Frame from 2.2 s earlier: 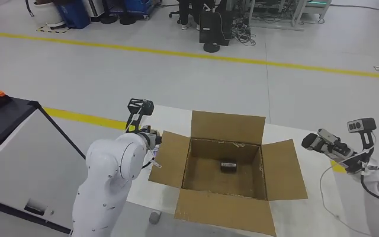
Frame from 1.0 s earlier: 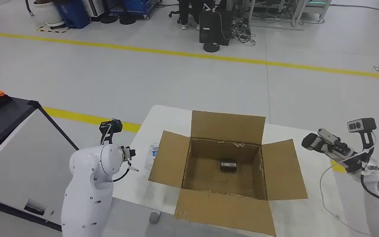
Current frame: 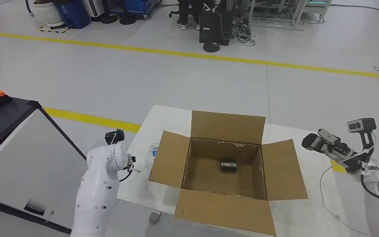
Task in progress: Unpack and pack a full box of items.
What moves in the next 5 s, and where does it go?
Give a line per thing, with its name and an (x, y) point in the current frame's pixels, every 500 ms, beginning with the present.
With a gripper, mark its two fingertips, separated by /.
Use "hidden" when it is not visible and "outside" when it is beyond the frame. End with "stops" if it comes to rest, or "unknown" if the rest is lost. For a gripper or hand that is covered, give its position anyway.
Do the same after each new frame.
left gripper: (122, 159)/(128, 161) (125, 162)/(131, 164) (127, 164)/(133, 165) (129, 166)/(135, 167) (130, 166)/(137, 168) (119, 157)/(137, 158) (120, 149)/(145, 152) (136, 144)/(163, 151) (142, 142)/(170, 150) (143, 142)/(171, 149) (196, 137)/(213, 152)

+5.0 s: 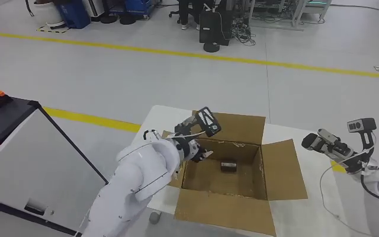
open cardboard box: (226, 170) (226, 170) (226, 170) (226, 170) (226, 170) (226, 170) (226, 170) (226, 170) (226, 172) (226, 181) (226, 181)
left gripper: (196, 137)/(213, 152) (225, 148)/(229, 168) (228, 150)/(232, 170) (232, 152)/(236, 173) (237, 155)/(240, 176) (235, 156)/(237, 177) (235, 157)/(238, 178) (235, 166)/(237, 186) (239, 179)/(242, 200) (237, 189)/(239, 210) (235, 185)/(236, 206)

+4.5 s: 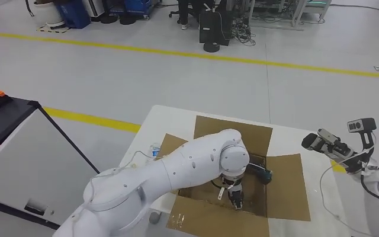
dark metal cylinder: hidden hidden hidden (229, 185) (229, 185) (229, 185) (229, 185) (229, 184) (232, 179) (238, 176) (239, 175)
left gripper: (237, 189)/(239, 210) (235, 185)/(236, 206) (233, 182)/(234, 202) (230, 178)/(232, 197) (230, 180)/(231, 199) (228, 183)/(229, 201) (228, 183)/(229, 198) (229, 180)/(229, 192) (231, 175)/(231, 189) (237, 171)/(239, 189) (237, 169)/(241, 187)

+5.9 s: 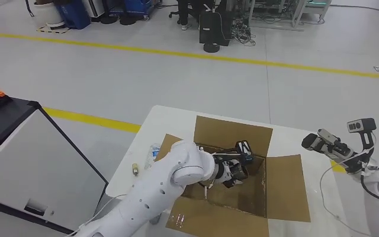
open cardboard box: (226, 181) (226, 181) (226, 181) (226, 181) (226, 181) (226, 181) (228, 181) (230, 181) (236, 180) (252, 178) (255, 178)
dark metal cylinder: (238, 172) (224, 159) (210, 145) (195, 134) (179, 129) (168, 126) (164, 126) (159, 126) stops
left gripper: (235, 166)/(242, 182) (219, 152)/(230, 169) (203, 139)/(218, 155) (187, 127)/(206, 142) (171, 123)/(191, 136) (159, 121)/(181, 132) (154, 121)/(177, 132) (149, 121)/(172, 131) stops
right gripper: (304, 144)/(320, 131) (295, 149)/(303, 137) (286, 155)/(287, 144) (277, 161)/(271, 150) (269, 166)/(258, 154) (263, 169)/(249, 156) (261, 169)/(246, 157) (260, 169)/(243, 157) (264, 167)/(248, 154) (280, 158)/(268, 146) (284, 154)/(275, 137)

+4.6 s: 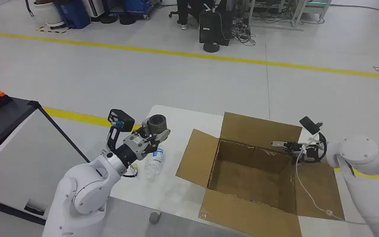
dark metal cylinder: (156, 126) (156, 126) (149, 124) (127, 124) (124, 130) (119, 137) (117, 144) (117, 151) (117, 159) (119, 167) (121, 171)
left gripper: (146, 121)/(169, 131) (146, 121)/(169, 131) (139, 121)/(162, 128) (117, 125)/(139, 125) (114, 132)/(134, 130) (109, 138)/(129, 136) (108, 146)/(127, 143) (108, 153)/(127, 151) (109, 161)/(127, 158) (110, 168)/(127, 166) (113, 172)/(130, 171)
right gripper: (284, 156)/(272, 144) (284, 153)/(276, 135) (282, 146)/(294, 126) stops

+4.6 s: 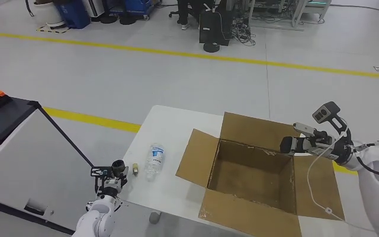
dark metal cylinder: (119, 168) (121, 172) (123, 175) stops
left gripper: (111, 169)/(127, 168) (113, 172)/(130, 171) (114, 175)/(132, 174) (104, 174)/(129, 175) (95, 172)/(125, 178) (89, 171)/(121, 179) (89, 171)/(121, 179) (89, 171)/(121, 179) (89, 171)/(121, 179) (89, 171)/(121, 179) (98, 166)/(127, 175)
right gripper: (282, 146)/(294, 126) (282, 146)/(294, 126) (282, 146)/(294, 126) (282, 146)/(294, 126) (282, 146)/(294, 126) (282, 146)/(294, 126) (282, 146)/(294, 126) (285, 141)/(306, 123) (300, 141)/(344, 128) stops

